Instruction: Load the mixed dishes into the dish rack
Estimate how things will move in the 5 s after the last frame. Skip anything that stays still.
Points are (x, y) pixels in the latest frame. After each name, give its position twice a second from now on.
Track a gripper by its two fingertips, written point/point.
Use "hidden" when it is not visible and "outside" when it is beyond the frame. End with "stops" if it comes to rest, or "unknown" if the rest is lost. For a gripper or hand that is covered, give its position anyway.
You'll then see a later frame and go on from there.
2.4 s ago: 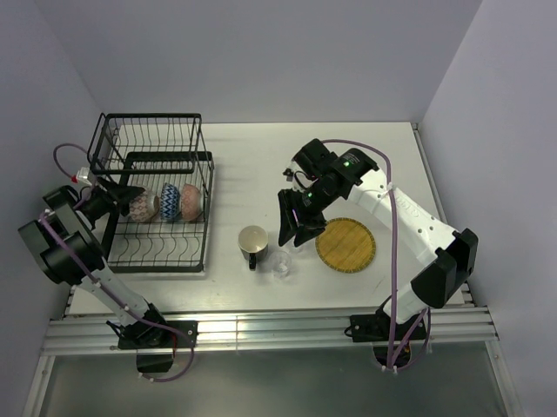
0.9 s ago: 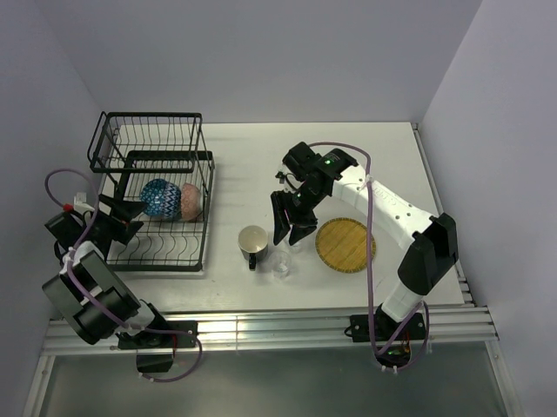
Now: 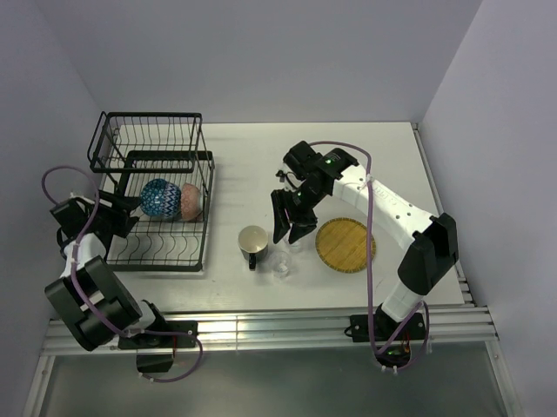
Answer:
red-patterned bowl with blue interior: (154, 195) (154, 195) (154, 195) (154, 195) (154, 195) (153, 196) (151, 197) (151, 200) (172, 212) (185, 214) (191, 211)
robot's left gripper: (138, 217)/(142, 200) (148, 218)/(153, 201) (149, 215)/(152, 201) (154, 215)/(156, 206) (153, 212)/(153, 212) (135, 211)/(135, 210) (144, 221)/(144, 220) (141, 217)/(141, 216) (159, 226)/(160, 225) (185, 229)/(186, 228) (188, 227)/(188, 226)
robot's right gripper: (276, 241)/(289, 242) (279, 234)/(293, 235) (280, 233)/(294, 234) (281, 231)/(295, 233) (282, 231)/(295, 233) (282, 230)/(296, 232) (275, 229)/(288, 229) (269, 229)/(283, 228) (253, 224)/(268, 225) (217, 199)/(233, 202) (193, 205)/(212, 206)

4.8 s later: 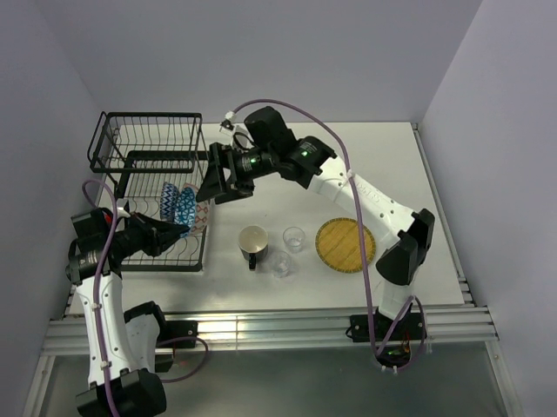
red-patterned bowl with blue interior: (191, 213) (191, 209) (191, 207) (191, 205) (192, 204) (194, 205) (201, 206) (213, 205) (234, 201) (258, 195) (275, 190)
robot's left gripper: (187, 228)/(187, 227) (188, 224)/(188, 223) (189, 222)/(189, 221) (189, 220)/(189, 219) (189, 219)/(189, 218) (189, 225)/(189, 211) (187, 233)/(189, 205) (179, 220)/(184, 194) (158, 200)/(170, 182) (174, 132)/(192, 121) (206, 160)/(225, 167)
robot's right gripper: (197, 199)/(215, 201) (191, 207)/(212, 208) (190, 204)/(213, 205) (185, 206)/(208, 208) (185, 204)/(207, 207) (185, 207)/(207, 210) (189, 209)/(211, 212) (203, 205)/(225, 208) (225, 203)/(246, 205) (251, 194)/(272, 198) (272, 184)/(292, 193)

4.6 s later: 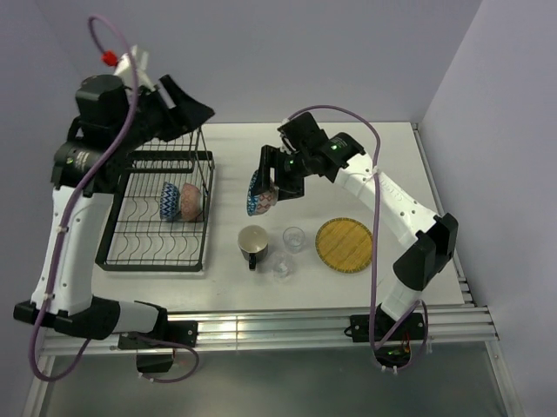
red-patterned bowl with blue interior: (261, 194) (277, 190) (271, 193) (269, 194) (266, 200) (263, 206) (213, 224) (193, 236) (170, 228) (146, 222) (135, 215)
robot's left gripper: (194, 118)/(213, 111) (208, 163)/(224, 173) (251, 192)/(265, 209) (257, 200)/(270, 219) (270, 215)/(273, 220) (270, 221)/(270, 222) (221, 231)/(222, 232) (207, 233)/(208, 233) (171, 210)/(172, 209) (142, 206)/(143, 205) (129, 192)/(129, 191)
robot's right gripper: (254, 193)/(275, 198) (273, 186)/(293, 195) (265, 187)/(283, 202) (264, 188)/(280, 205) (264, 188)/(279, 206) (261, 194)/(278, 211) (280, 174)/(291, 186) (280, 182)/(291, 192) (281, 192)/(292, 201) (272, 204)/(283, 212) (247, 215)/(259, 221)

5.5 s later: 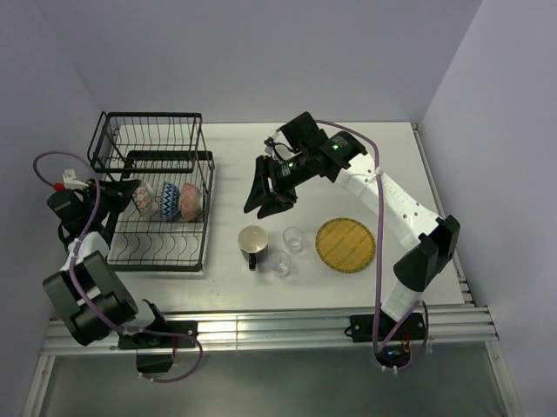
robot's left gripper: (138, 182)/(138, 181) (136, 182)/(136, 181) (138, 188)/(138, 188) (140, 194)/(139, 193) (133, 194)/(132, 193) (129, 188)/(128, 187) (136, 184)/(135, 183) (137, 185)/(136, 184) (138, 182)/(137, 181) (139, 185)/(138, 184) (138, 190)/(137, 189)

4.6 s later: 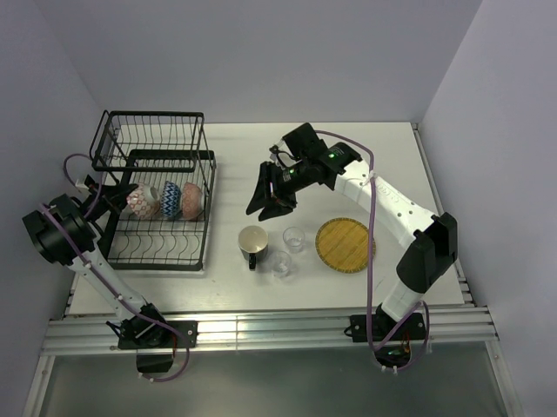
black mug with cream interior: (253, 244) (253, 244) (253, 244) (253, 244) (253, 244) (253, 244) (253, 244) (253, 244) (248, 240) (244, 196) (227, 176)
robot's left gripper: (138, 187)/(137, 186) (138, 192)/(137, 188) (135, 199)/(133, 184) (136, 208)/(136, 191) (130, 213)/(132, 195) (129, 220)/(134, 197) (115, 197)/(121, 172) (156, 122)/(172, 101) (153, 135)/(169, 116) (187, 175)/(196, 162) (205, 205)/(203, 180)
robot's right gripper: (248, 212)/(259, 218) (248, 212)/(259, 218) (248, 212)/(259, 218) (250, 214)/(261, 219) (266, 223)/(278, 225) (268, 235)/(280, 235) (265, 238)/(277, 237) (265, 241)/(268, 241) (263, 238)/(263, 238) (262, 200)/(262, 200) (244, 178)/(244, 178)

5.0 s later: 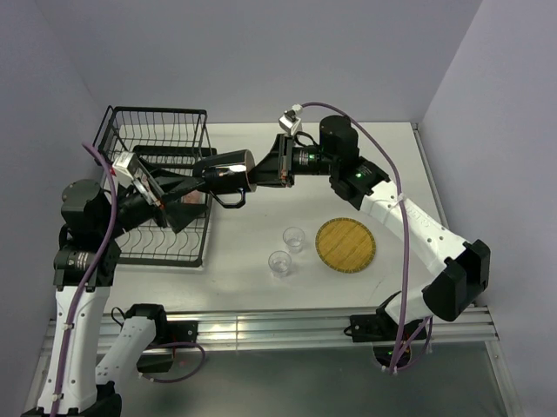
black mug with cream interior: (225, 175) (220, 177) (215, 205) (212, 203) (211, 202) (211, 201) (211, 201) (212, 205) (207, 212) (187, 226) (175, 233)
robot's left gripper: (205, 205)/(203, 180) (211, 205)/(197, 177) (211, 199)/(196, 170) (210, 203)/(195, 174) (211, 208)/(196, 179) (211, 208)/(197, 181) (210, 208)/(198, 183) (211, 213)/(199, 191) (200, 212)/(200, 189) (167, 239)/(183, 215) (158, 242)/(178, 220)
robot's right gripper: (244, 179)/(244, 179) (236, 183)/(236, 183) (230, 205)/(230, 205) (227, 202)/(227, 202) (226, 201)/(226, 201) (225, 201)/(225, 201) (224, 201)/(224, 201) (227, 187)/(229, 194) (259, 181)/(266, 188) (282, 208)/(293, 212) (291, 220)/(303, 221)

